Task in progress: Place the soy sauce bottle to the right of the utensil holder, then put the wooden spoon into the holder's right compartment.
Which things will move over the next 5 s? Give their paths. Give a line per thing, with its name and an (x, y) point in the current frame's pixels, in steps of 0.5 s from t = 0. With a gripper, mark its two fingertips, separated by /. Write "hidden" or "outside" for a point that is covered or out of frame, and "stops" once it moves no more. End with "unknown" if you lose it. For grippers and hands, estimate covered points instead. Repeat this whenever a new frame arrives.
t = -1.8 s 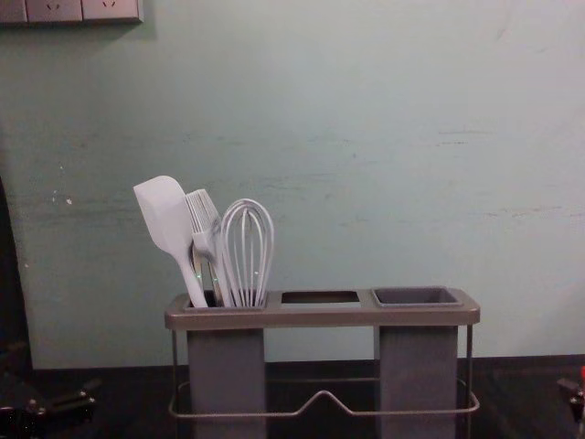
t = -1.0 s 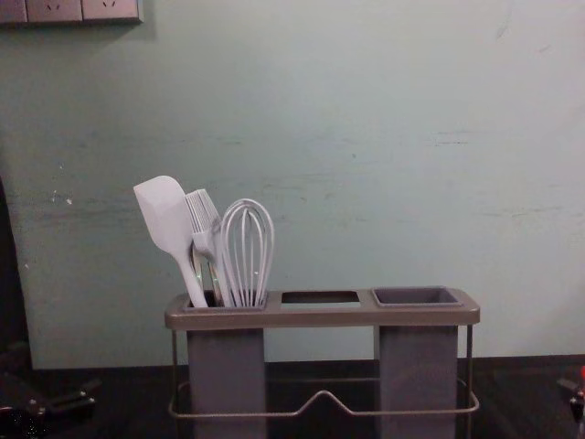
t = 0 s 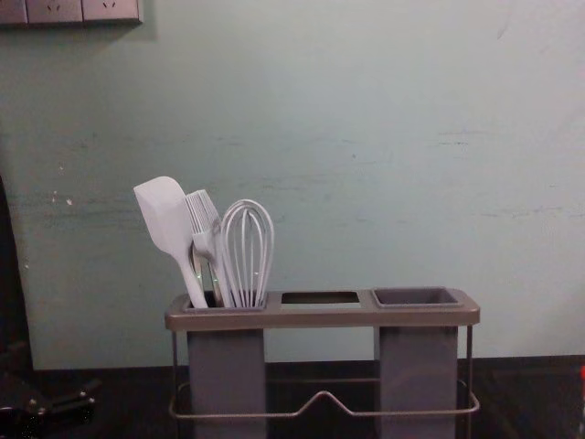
soy sauce bottle with red cap: (583, 421) (583, 421) (583, 421) (583, 421) (583, 421) (583, 421) (583, 421) (583, 421) (583, 402) (582, 378) (576, 359)
right gripper: outside outside outside outside outside (533, 391)/(583, 373) (536, 389)/(583, 371) (546, 384)/(583, 369) (549, 350)/(582, 335) (550, 309)/(579, 294) (544, 277)/(570, 262)

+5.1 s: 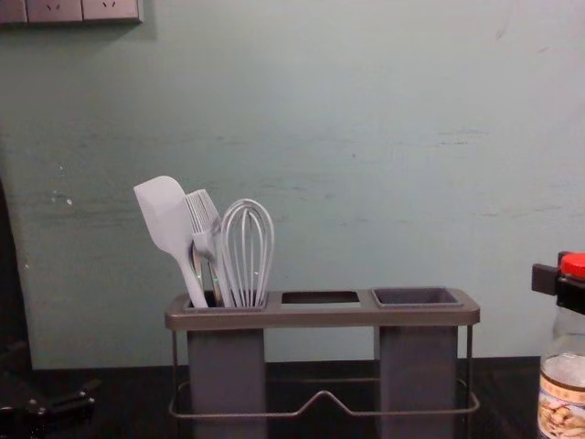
soy sauce bottle with red cap: (571, 360) (549, 365) (533, 370) (526, 373) (522, 377) (512, 385) stops
right gripper: (537, 278)/(563, 263) (515, 281)/(540, 269) (498, 284)/(525, 273) (493, 288)/(519, 277) (489, 292)/(516, 281) (492, 265)/(536, 252) (504, 243)/(568, 222) (464, 373)/(535, 323) outside outside outside

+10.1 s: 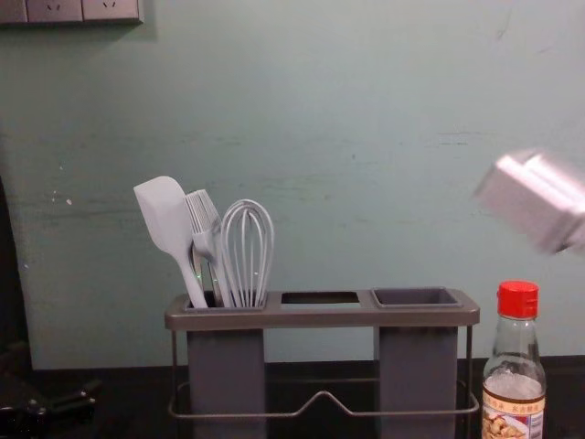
wooden spoon: hidden (495, 421) (549, 330) (557, 332) (551, 314) (526, 236) (493, 167) (433, 136) (404, 148) (397, 188) (395, 228)
right gripper: outside (433, 432)/(507, 369) (475, 321)/(555, 272) (485, 322)/(565, 274) (479, 299)/(559, 252) (458, 191)/(537, 156) (430, 100)/(507, 75) (377, 72)/(447, 55) (351, 84)/(418, 70) (343, 124)/(410, 108) (343, 164)/(410, 146)

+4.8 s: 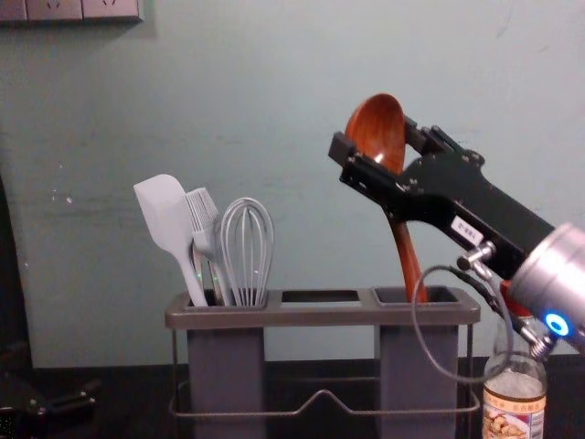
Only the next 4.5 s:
wooden spoon: (392, 212) (399, 253) (406, 298) (397, 307) stops
right gripper: (338, 148)/(405, 131) (350, 188)/(417, 169) (361, 215)/(426, 190) (378, 176)/(450, 151) (463, 189)/(543, 158) outside (580, 321)/(583, 302) (566, 320)/(583, 300) (553, 321)/(583, 302) (545, 323)/(583, 304)

